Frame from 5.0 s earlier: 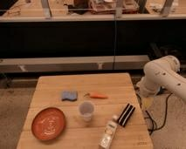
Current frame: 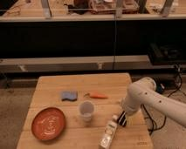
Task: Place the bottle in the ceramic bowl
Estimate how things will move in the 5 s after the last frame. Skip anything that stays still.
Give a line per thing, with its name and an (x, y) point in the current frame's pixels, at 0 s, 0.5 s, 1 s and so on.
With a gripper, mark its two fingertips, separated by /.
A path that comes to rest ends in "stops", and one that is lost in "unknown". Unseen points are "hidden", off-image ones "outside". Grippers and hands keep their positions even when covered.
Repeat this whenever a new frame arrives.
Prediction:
robot's right gripper: (127, 124)/(116, 104) (127, 125)/(115, 106) (126, 126)/(114, 107) (125, 127)/(112, 109) (124, 128)/(111, 110) (124, 129)/(111, 111) (124, 129)/(111, 112) (122, 129)/(106, 114) (122, 130)/(101, 120) (123, 131)/(103, 121) (124, 131)/(103, 123)

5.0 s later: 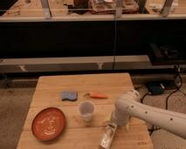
white labeled bottle: (109, 134) (109, 134) (110, 135) (110, 135) (111, 135) (111, 136) (112, 136) (112, 137) (113, 137) stops
robot's right gripper: (124, 131)/(103, 123) (124, 133)/(105, 122) (126, 132)/(105, 124) (126, 132)/(108, 124) (128, 133)/(110, 124) (127, 132)/(113, 125) (123, 130)/(118, 128) (122, 129)/(120, 128) (121, 128)/(119, 127) (121, 125)/(118, 124) (117, 121)/(115, 120)

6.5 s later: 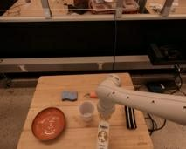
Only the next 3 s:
white labeled bottle: (103, 136) (99, 132) (95, 128) (88, 123) (82, 119) (76, 117) (72, 116)
robot's right gripper: (104, 118)/(102, 118) (104, 117)/(102, 117) (101, 113)/(100, 113) (93, 108)/(92, 108) (86, 104)/(84, 104) (78, 103)/(77, 103) (72, 102)/(71, 102)

